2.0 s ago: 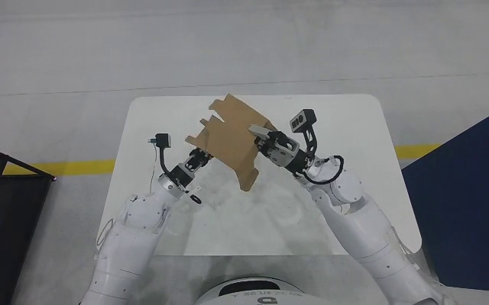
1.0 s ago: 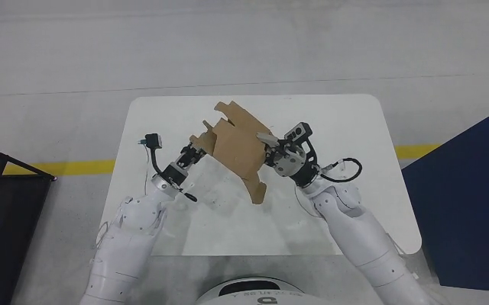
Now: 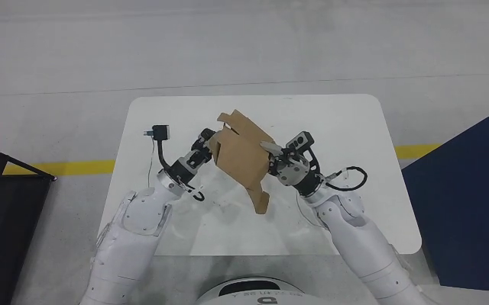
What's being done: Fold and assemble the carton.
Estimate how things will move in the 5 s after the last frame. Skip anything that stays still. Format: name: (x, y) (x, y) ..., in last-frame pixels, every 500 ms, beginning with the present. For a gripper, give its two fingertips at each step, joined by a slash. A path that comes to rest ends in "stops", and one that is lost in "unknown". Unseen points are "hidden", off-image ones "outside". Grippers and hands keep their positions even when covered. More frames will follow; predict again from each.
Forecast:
brown cardboard carton: (243, 154) (246, 153) (250, 152) (245, 159) (240, 159) (236, 158) (238, 157) (237, 160) (233, 160) (231, 158) (231, 156)
robot's left gripper: (215, 133)/(221, 136) (214, 133)/(218, 134) (209, 130)/(215, 132) (213, 134)/(224, 138) (214, 134)/(225, 139) (215, 133)/(224, 140) (197, 133)/(207, 134) (202, 131)/(221, 128) (209, 134)/(228, 140) (189, 123)/(203, 128) (200, 123)/(216, 137)
robot's right gripper: (259, 141)/(259, 142) (264, 138)/(264, 138) (267, 140)/(266, 140) (259, 143)/(259, 143) (246, 145)/(246, 145) (247, 145)/(246, 145) (257, 142)/(256, 143) (249, 150)/(249, 150) (243, 151)/(243, 152) (247, 145)/(246, 146) (242, 144)/(242, 144)

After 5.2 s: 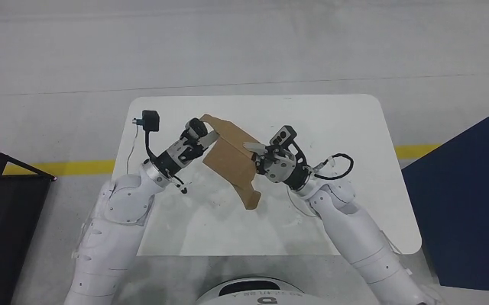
brown cardboard carton: (231, 155) (231, 154) (235, 163) (240, 168) (241, 170) (241, 172) (240, 174) (239, 175) (241, 177) (251, 183) (262, 188)
robot's left gripper: (202, 123)/(219, 137) (170, 111)/(188, 120) (196, 105)/(222, 130) (199, 119)/(223, 147) (196, 125)/(222, 152) (202, 129)/(226, 159) (200, 135)/(223, 164) (205, 137)/(228, 168) (204, 137)/(227, 167) (192, 131)/(215, 160) (210, 115)/(233, 148)
robot's right gripper: (242, 143)/(242, 143) (242, 142)/(242, 143) (243, 149)/(243, 149) (246, 154)/(246, 154) (248, 157)/(248, 157) (250, 158)/(249, 158) (249, 159)/(249, 159) (246, 162)/(246, 162) (246, 163)/(246, 164) (265, 163)/(265, 164) (281, 174)/(281, 174)

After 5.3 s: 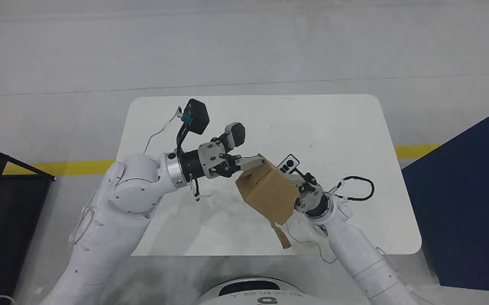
brown cardboard carton: (268, 191) (268, 191) (267, 190) (267, 190) (264, 188) (261, 186) (260, 185) (260, 185) (260, 185) (261, 181) (262, 178)
robot's left gripper: (243, 129)/(262, 169) (248, 138)/(265, 179) (237, 131)/(257, 171) (207, 130)/(228, 162) (204, 138)/(227, 167) (200, 139)/(223, 167) (215, 150)/(235, 183) (227, 152)/(244, 190) (226, 148)/(247, 184) (225, 150)/(247, 186) (223, 147)/(244, 181)
robot's right gripper: (284, 175)/(283, 176) (290, 173)/(289, 174) (287, 174)/(287, 174) (282, 175)/(281, 176) (251, 189)/(251, 189) (252, 181)/(252, 181) (261, 172)/(261, 172) (261, 169)/(261, 169) (264, 168)/(264, 168) (266, 162)/(265, 162) (266, 162)/(266, 162)

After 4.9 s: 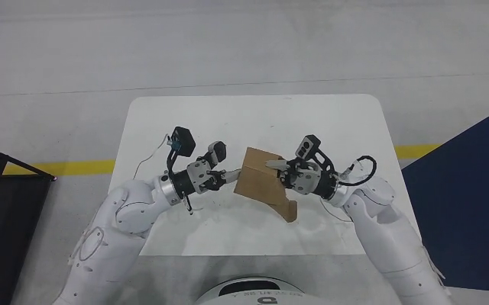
brown cardboard carton: (262, 178) (262, 179) (262, 179) (261, 174) (262, 171) (261, 172) (262, 170) (264, 168) (265, 165) stops
robot's left gripper: (224, 146)/(245, 180) (231, 151)/(249, 186) (238, 150)/(257, 187) (229, 139)/(255, 172) (217, 137)/(248, 170) (227, 140)/(255, 175) (229, 138)/(261, 171) (234, 139)/(264, 169) (230, 138)/(260, 167) (225, 135)/(254, 162) (220, 134)/(254, 165)
robot's right gripper: (264, 162)/(264, 163) (265, 162)/(265, 163) (264, 161)/(264, 161) (265, 157)/(264, 158) (266, 153)/(266, 154) (261, 154)/(261, 154) (264, 151)/(264, 152) (265, 149)/(265, 149) (266, 147)/(266, 147) stops

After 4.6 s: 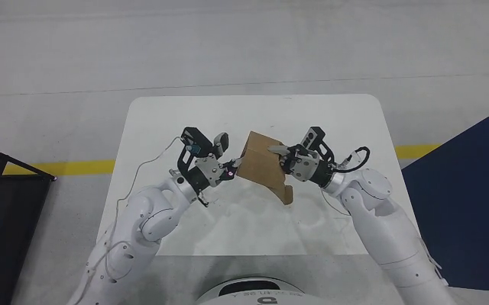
brown cardboard carton: (263, 162) (264, 162) (263, 163) (260, 167) (257, 170) (257, 169) (260, 173) (272, 180) (276, 189) (272, 200) (274, 202)
robot's left gripper: (226, 136)/(255, 162) (217, 133)/(252, 165) (185, 127)/(216, 148) (207, 135)/(239, 164) (216, 137)/(247, 167) (196, 132)/(229, 157) (178, 135)/(210, 154) (158, 137)/(193, 150) stops
robot's right gripper: (266, 146)/(266, 147) (269, 146)/(269, 146) (272, 146)/(272, 146) (264, 153)/(263, 154) (263, 155)/(263, 156) (264, 153)/(264, 153) (263, 153)/(263, 153) (258, 184)/(259, 184) (256, 199)/(271, 191) (245, 209)/(279, 193) (251, 206)/(281, 195)

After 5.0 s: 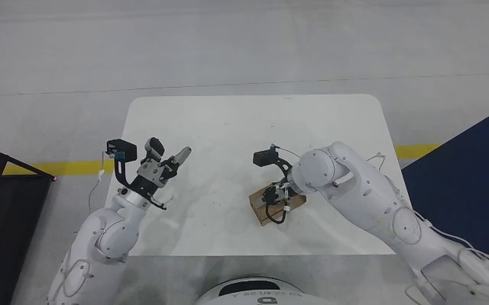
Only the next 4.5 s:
robot's left gripper: (157, 141)/(194, 153) (157, 140)/(193, 153) (158, 142)/(194, 155) (161, 145)/(197, 158) (161, 148)/(197, 161) (162, 146)/(198, 159) (164, 143)/(198, 156) (181, 144)/(213, 158) (218, 144)/(247, 168) (230, 142)/(258, 169)
robot's right gripper: (251, 206)/(281, 195) (262, 205)/(262, 204) (266, 209)/(267, 208) (254, 220)/(280, 199) (257, 219)/(279, 202) (262, 214)/(269, 209) (245, 216)/(275, 193) (238, 184)/(273, 165) (283, 165)/(312, 166) (301, 196)/(320, 205)

